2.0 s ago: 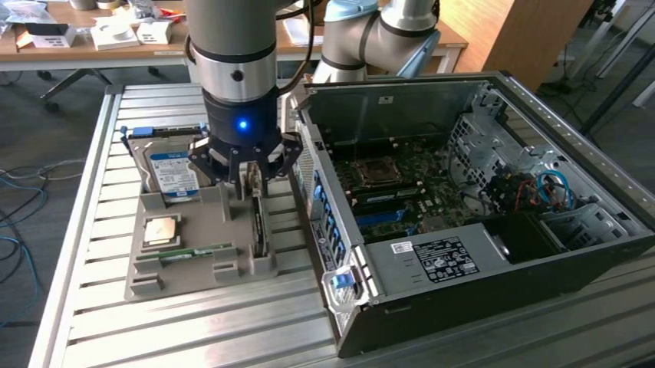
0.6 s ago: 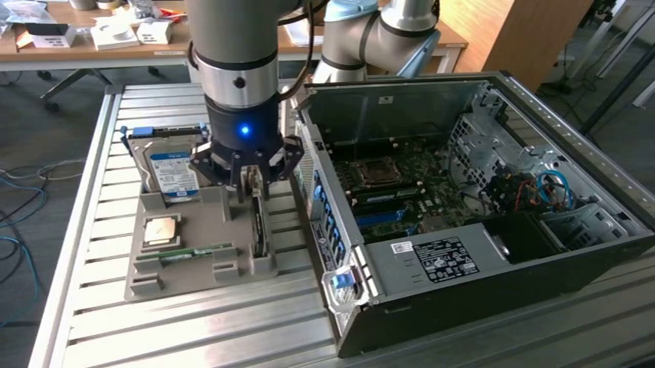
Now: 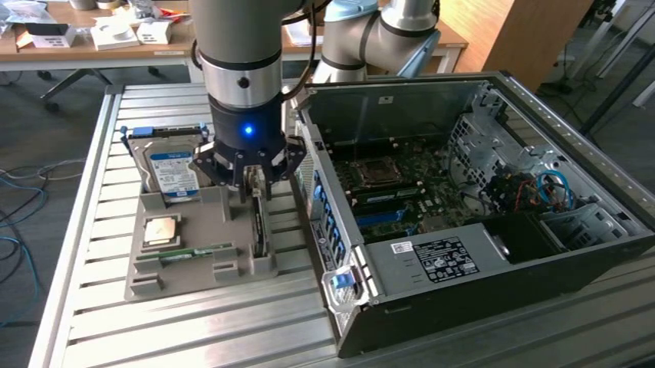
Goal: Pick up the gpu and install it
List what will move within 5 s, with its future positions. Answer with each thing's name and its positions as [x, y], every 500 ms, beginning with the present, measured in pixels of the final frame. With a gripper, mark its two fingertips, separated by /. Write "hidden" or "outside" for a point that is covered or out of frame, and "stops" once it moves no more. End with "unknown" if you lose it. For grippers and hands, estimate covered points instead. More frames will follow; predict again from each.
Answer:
gripper: [268, 197]/[245, 199] [268, 199]/[246, 201] [268, 204]/[246, 207] [269, 212]/[247, 214] [269, 212]/[247, 215] [270, 212]/[248, 215] [270, 215]/[248, 217] [270, 217]/[249, 220] stops

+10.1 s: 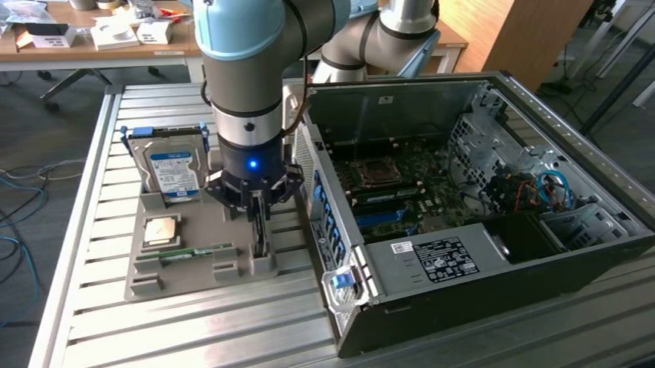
graphics card: [257, 211] [258, 211] [259, 211] [259, 211] [260, 210] [260, 210] [259, 207] [259, 203] [258, 197] [258, 191] [258, 185]
gripper: [267, 217]/[252, 218] [267, 217]/[252, 218] [265, 217]/[254, 218] [265, 217]/[254, 218] [265, 217]/[254, 218] [265, 216]/[254, 217] [265, 213]/[254, 214] [265, 208]/[254, 209] [264, 202]/[253, 203] [264, 195]/[253, 197] [264, 188]/[252, 189]

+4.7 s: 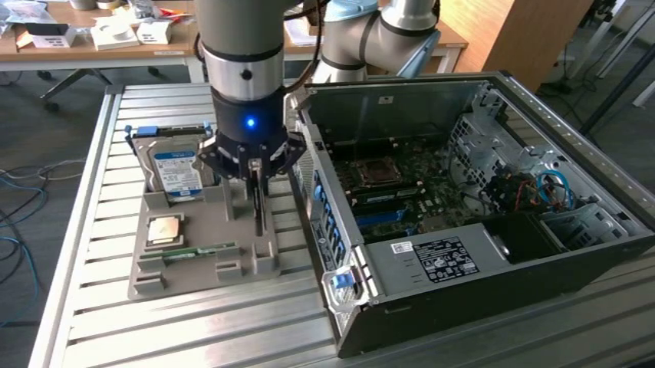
graphics card: [258, 188] [258, 182] [258, 175] [258, 167] [257, 158] [257, 149] [257, 141] [257, 133] [257, 125] [256, 121] [256, 119]
gripper: [264, 193]/[252, 194] [264, 185]/[252, 186] [264, 177]/[251, 178] [263, 169]/[251, 170] [263, 160]/[251, 161] [263, 149]/[250, 150] [263, 139]/[249, 140] [263, 129]/[249, 130] [262, 120]/[248, 121] [262, 114]/[248, 114] [262, 113]/[248, 114]

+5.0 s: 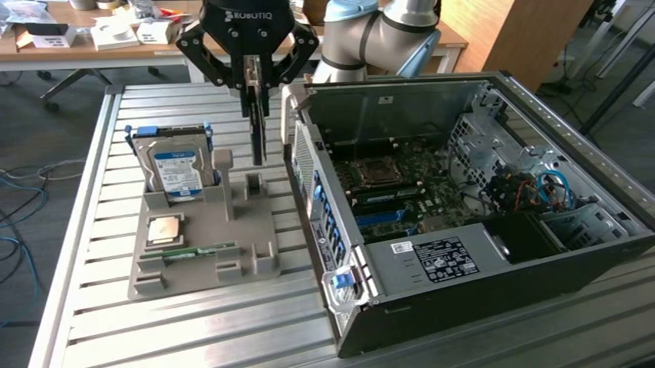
graphics card: [256, 119] [257, 118] [260, 118] [266, 117] [271, 116] [279, 115] [287, 114] [294, 114] [303, 113] [313, 112] [321, 111]
gripper: [262, 113]/[248, 114] [263, 113]/[248, 114] [266, 113]/[251, 114] [270, 113]/[256, 113] [276, 112]/[262, 113] [283, 111]/[269, 112] [290, 111]/[276, 111] [297, 110]/[283, 111] [305, 109]/[291, 110] [313, 109]/[300, 109] [323, 108]/[310, 108]

